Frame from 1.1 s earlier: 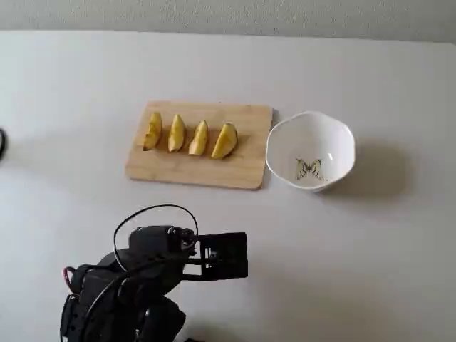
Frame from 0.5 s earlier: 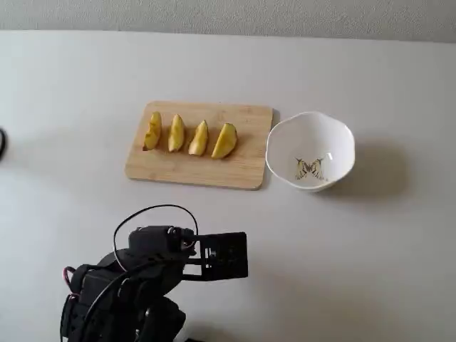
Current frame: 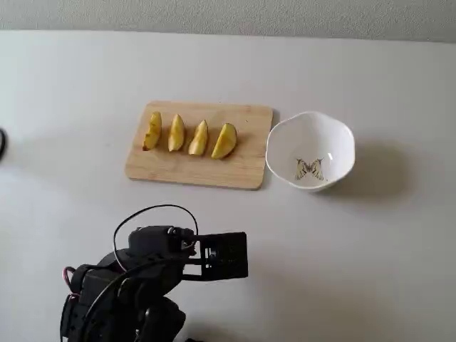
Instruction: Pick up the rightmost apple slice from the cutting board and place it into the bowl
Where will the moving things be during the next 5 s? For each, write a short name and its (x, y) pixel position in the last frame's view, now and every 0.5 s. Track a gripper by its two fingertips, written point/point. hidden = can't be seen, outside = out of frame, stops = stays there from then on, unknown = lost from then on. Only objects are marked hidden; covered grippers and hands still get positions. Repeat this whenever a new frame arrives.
black robot gripper: (173, 280)/(164, 280) (173, 277)/(163, 278) (176, 260)/(167, 262) (192, 211)/(181, 212) (222, 160)/(203, 155) (244, 151)/(217, 142) (244, 156)/(217, 145) (243, 152)/(224, 143) (242, 150)/(223, 143) (236, 143)/(216, 133) (241, 116)/(223, 108)

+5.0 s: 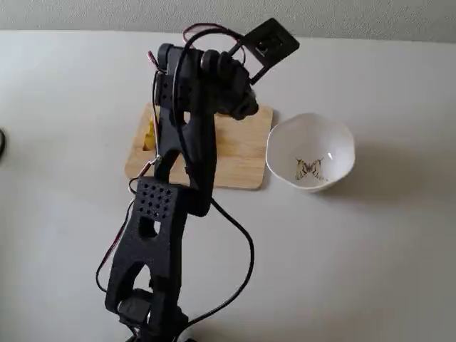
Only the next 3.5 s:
yellow apple slice: hidden (307, 120) (314, 160) (314, 161) (311, 165) stops
black robot gripper: (241, 116)/(223, 108) (309, 134)/(296, 120) (318, 152)/(299, 133) (275, 136)/(259, 121) (172, 93)/(158, 91) (173, 162)/(161, 160) (174, 231)/(163, 230) (175, 286)/(165, 285)

